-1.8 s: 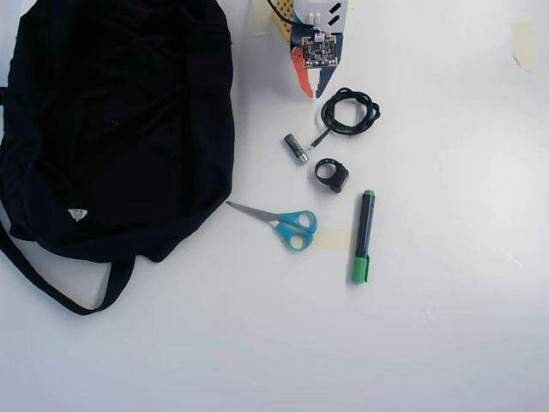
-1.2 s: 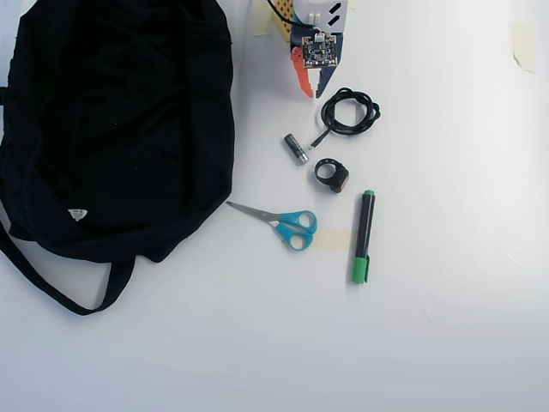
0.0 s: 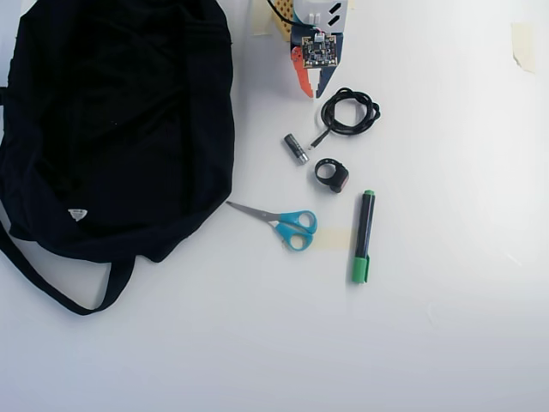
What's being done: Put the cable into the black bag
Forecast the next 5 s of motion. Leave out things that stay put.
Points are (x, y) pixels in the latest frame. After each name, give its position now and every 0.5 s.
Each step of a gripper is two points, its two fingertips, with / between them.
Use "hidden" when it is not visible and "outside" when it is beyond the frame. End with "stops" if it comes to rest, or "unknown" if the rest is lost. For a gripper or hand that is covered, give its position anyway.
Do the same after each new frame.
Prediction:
gripper: (317, 102)/(317, 102) (320, 113)/(320, 113) (335, 139)/(335, 139) (355, 178)/(355, 177) (346, 221)/(346, 221) (332, 227)/(332, 227) (336, 217)/(336, 217) (353, 162)/(353, 162) (371, 116)/(370, 116) (383, 98)/(383, 98) (372, 95)/(372, 95)

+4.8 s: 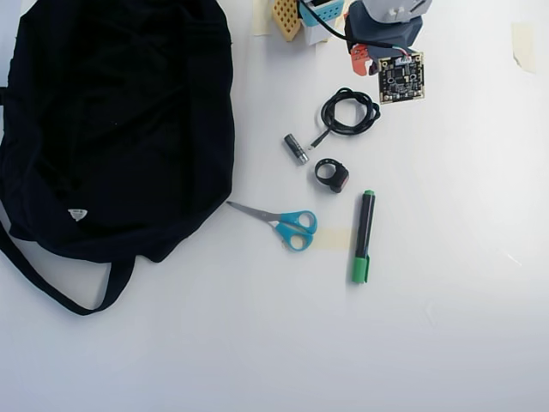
coiled black cable: (348, 113) (348, 113) (348, 113) (348, 113) (348, 113) (348, 113) (354, 114) (361, 118) (368, 117) (361, 107) (327, 102)
gripper: (375, 94)/(375, 94) (365, 105)/(364, 106) (355, 116)/(331, 137) (352, 129)/(324, 151) (350, 131)/(324, 153) (348, 131)/(325, 150) (347, 130)/(346, 131) (350, 133)/(348, 134) (358, 138)/(356, 139) (351, 131)/(350, 132) (314, 122)/(312, 122)

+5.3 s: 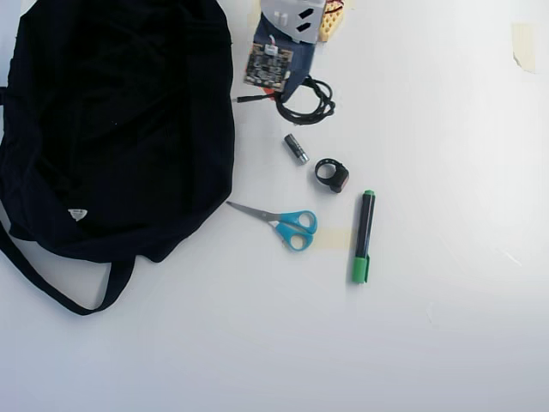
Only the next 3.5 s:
coiled black cable: (299, 100) (236, 98) (174, 96) (111, 94) stops
gripper: (279, 118)/(277, 118) (211, 117)/(209, 116) (84, 76)/(82, 75) (186, 102)/(186, 102) (309, 99)/(309, 99) (314, 105)/(314, 105) stops

